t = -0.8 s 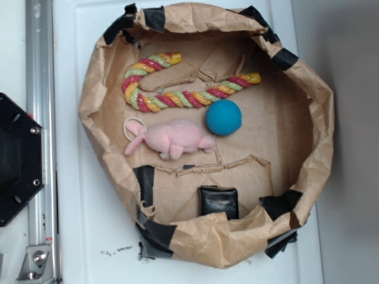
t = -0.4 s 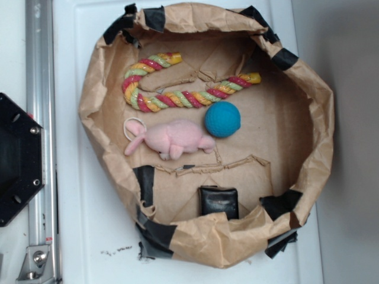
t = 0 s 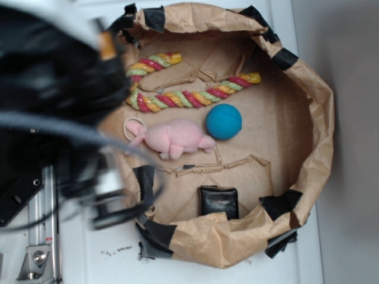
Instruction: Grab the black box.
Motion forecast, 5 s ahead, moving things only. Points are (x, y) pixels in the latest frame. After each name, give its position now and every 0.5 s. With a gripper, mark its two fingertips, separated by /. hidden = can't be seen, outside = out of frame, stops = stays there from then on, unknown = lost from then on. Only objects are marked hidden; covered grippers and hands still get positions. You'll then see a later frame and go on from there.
black box: (219, 205) (219, 205) (219, 205) (219, 205) (219, 205) (219, 205) (219, 205) (217, 205) (216, 206) (203, 210) (198, 191)
robot gripper: (89, 121)/(102, 173) (166, 133)/(188, 177) (175, 145)/(206, 180) (183, 158)/(224, 182) (181, 164)/(228, 182) (165, 161)/(213, 177) (149, 159)/(198, 172) (171, 182)/(217, 191) (193, 205)/(235, 211) (183, 208)/(223, 214) (178, 188)/(219, 193)

